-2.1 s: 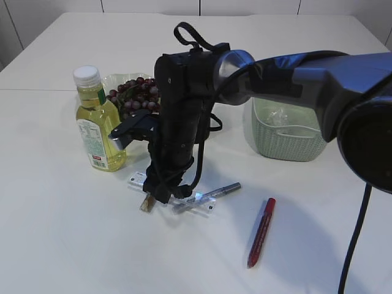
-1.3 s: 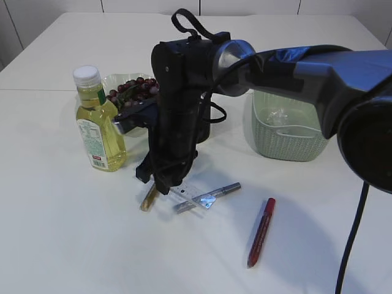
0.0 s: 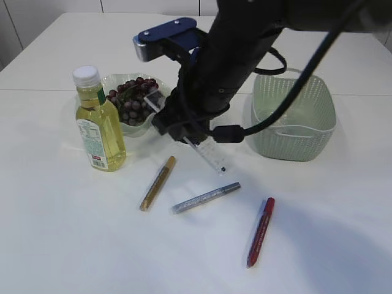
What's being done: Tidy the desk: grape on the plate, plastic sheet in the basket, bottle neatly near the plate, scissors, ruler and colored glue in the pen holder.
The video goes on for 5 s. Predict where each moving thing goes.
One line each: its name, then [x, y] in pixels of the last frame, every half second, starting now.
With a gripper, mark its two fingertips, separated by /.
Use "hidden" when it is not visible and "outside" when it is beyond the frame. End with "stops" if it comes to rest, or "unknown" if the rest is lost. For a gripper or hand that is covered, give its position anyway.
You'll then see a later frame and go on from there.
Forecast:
clear plastic ruler: [187, 132] [203, 58] [202, 27] [188, 34] [184, 45] [187, 54] [187, 58] [186, 61] [189, 81] [194, 109] [194, 110]
robot's right gripper: [176, 133]/[190, 123] [191, 63]/[206, 55] [188, 7]/[205, 2] [179, 27]/[194, 23] [182, 43]/[196, 39] [182, 51]/[196, 47] [182, 54]/[196, 50] [182, 55]/[196, 51] [181, 61]/[197, 56] [179, 57]/[197, 52] [186, 24]/[207, 19]

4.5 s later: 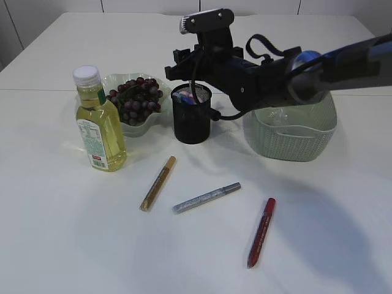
robot's left gripper: outside outside outside outside outside [61, 69]/[81, 76] [139, 107]/[157, 111] [146, 158]/[163, 160] [148, 163]/[165, 165] [150, 171]/[166, 174] [149, 179]/[165, 182]
robot's right gripper: [179, 55]/[198, 50] [187, 24]/[209, 19] [244, 86]/[267, 78] [264, 91]/[290, 84] [355, 132]/[384, 124] outside [377, 218]/outside [376, 218]/outside [376, 218]/outside [369, 217]/outside [368, 217]/outside

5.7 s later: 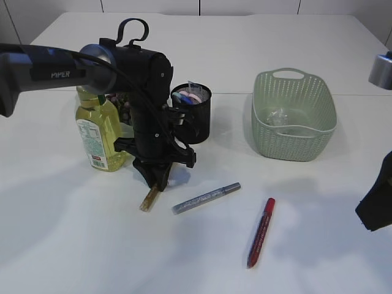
gold glitter glue pen: [158, 184] [154, 176] [151, 168] [151, 164] [144, 153] [177, 88] [198, 45] [205, 27] [200, 41] [195, 50] [190, 77]
robot's left gripper: [155, 183]/[161, 184] [153, 183]/[156, 183] [151, 171]/[155, 172] [151, 159]/[155, 160] [137, 159]/[141, 160] [172, 96]/[175, 97] [203, 38]/[206, 38] [202, 31]/[206, 32] [198, 50]/[201, 50] [189, 53]/[193, 53] [189, 54]/[195, 54]

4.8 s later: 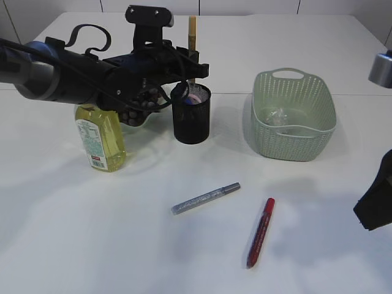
gold glitter glue pen: [192, 55] [187, 109] [187, 111] [187, 111] [187, 111] [187, 111] hidden hidden hidden hidden hidden
robot's left gripper: [189, 56]/[193, 57] [188, 53]/[196, 54] [187, 52]/[196, 53] [174, 57]/[183, 59] [169, 108]/[178, 112] [174, 154]/[181, 161] [200, 163]/[207, 170] [207, 188]/[212, 195] [205, 190]/[210, 198] stops
robot's right gripper: [366, 218]/[389, 209] [366, 218]/[389, 209] [366, 218]/[389, 209] [366, 218]/[389, 209] [366, 218]/[389, 209] [377, 213]/outside [382, 212]/outside stops

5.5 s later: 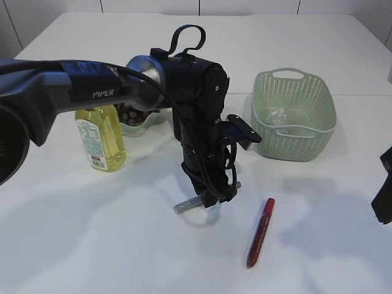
silver glitter glue pen: [207, 197] [208, 199] [208, 198] [208, 197] [206, 195] [205, 192] [190, 167] [181, 134] [186, 102] [195, 65] [191, 27]
robot's left gripper: [203, 190]/[209, 200] [202, 189]/[208, 199] [202, 191]/[208, 201] [201, 193]/[207, 202] [203, 195]/[206, 199] [200, 189]/[202, 193] [191, 167]/[195, 169] [171, 133]/[175, 135] [182, 98]/[186, 99] [192, 69]/[197, 70] [189, 29]/[194, 30]

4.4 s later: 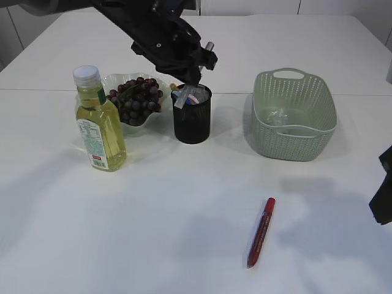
silver glitter glue pen: [194, 75] [197, 41] [179, 3] hidden hidden hidden hidden [190, 26] [190, 44] [190, 72] [190, 100]
robot's left gripper: [190, 77]/[194, 78] [193, 45]/[198, 46] outside outside outside outside outside [185, 13]/[191, 15] [187, 34]/[193, 35] [187, 40]/[194, 41] [187, 40]/[194, 41]

